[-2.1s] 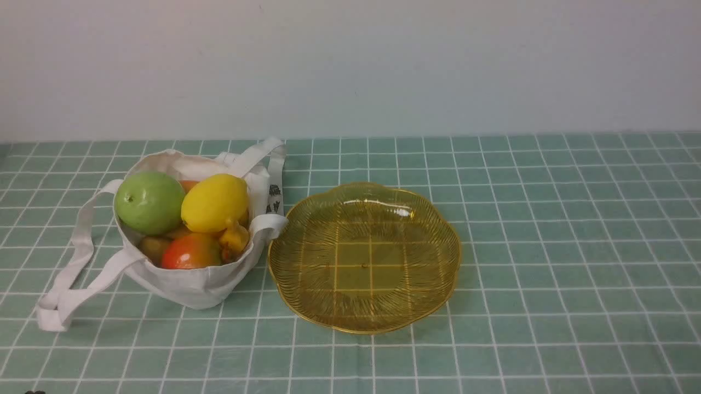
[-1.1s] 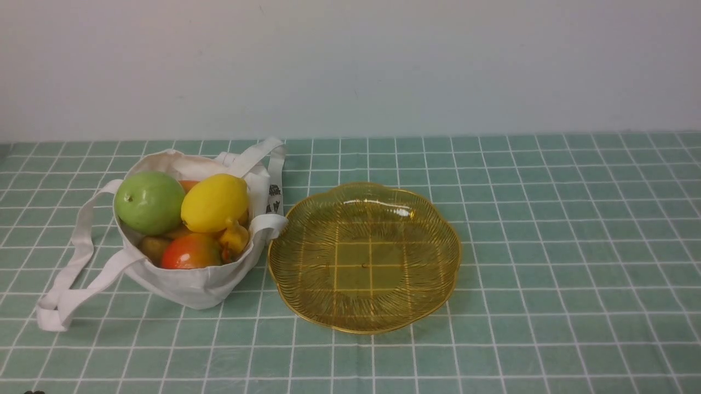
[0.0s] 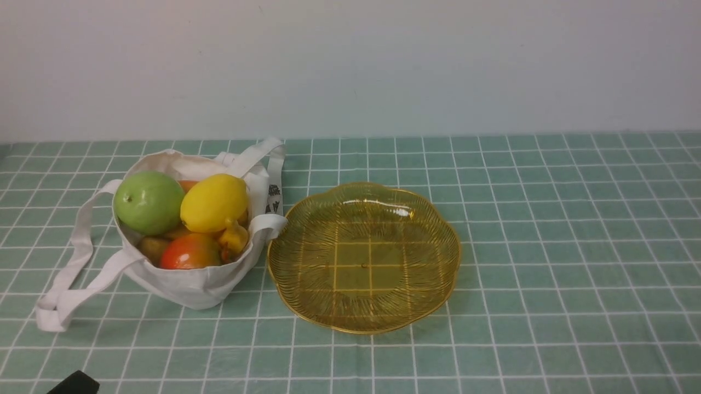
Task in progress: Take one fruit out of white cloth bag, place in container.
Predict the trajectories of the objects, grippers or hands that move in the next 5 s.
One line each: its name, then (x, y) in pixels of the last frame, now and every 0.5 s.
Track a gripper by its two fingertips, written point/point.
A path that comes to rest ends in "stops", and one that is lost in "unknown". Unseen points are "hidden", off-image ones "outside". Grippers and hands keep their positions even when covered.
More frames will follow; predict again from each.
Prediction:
green apple: (149, 202) (149, 202) (149, 202) (149, 202) (151, 203) (157, 205) (169, 209) (169, 209) (169, 209) (164, 206) (155, 200)
yellow lemon: (215, 204) (215, 204) (215, 204) (215, 204) (225, 204) (241, 206) stops
robot's left gripper: (85, 385)/(85, 385) (101, 374)/(101, 374) (134, 227)/(145, 228) (190, 173)/(237, 177) (206, 180)/(248, 190) (221, 193)/(241, 199) (231, 195)/(231, 195) (203, 138)/(212, 140) (110, 161)/(176, 163) (134, 193)/(195, 194) (143, 203)/(195, 204)

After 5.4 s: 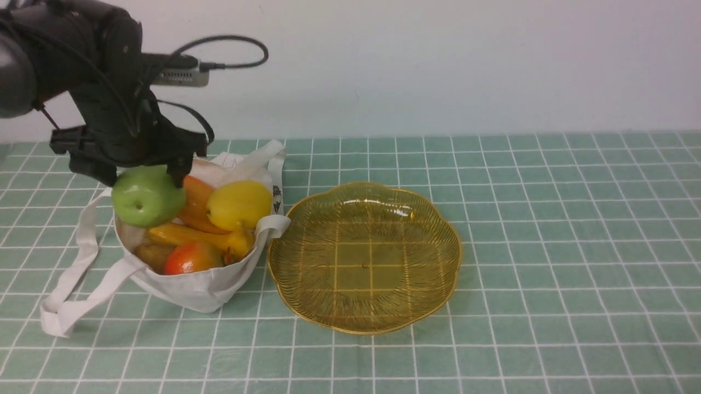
green apple: (148, 195) (299, 217) (382, 220) (394, 250) (404, 260) (413, 257) (414, 257) (411, 260) (402, 258) (393, 253) (392, 253)
robot's left gripper: (118, 177)/(174, 179) (272, 162)/(324, 163) (363, 203)/(409, 211) (361, 199)/(414, 208) (339, 87)/(347, 89) (120, 82)/(120, 82) (95, 243)/(95, 243) (94, 269)/(94, 269) (86, 313)/(86, 313) outside outside

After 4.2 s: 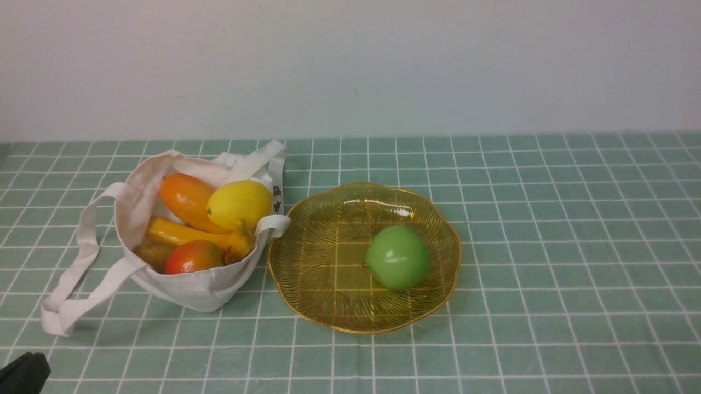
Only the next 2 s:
robot's left gripper: (43, 365)/(43, 365) outside outside stops

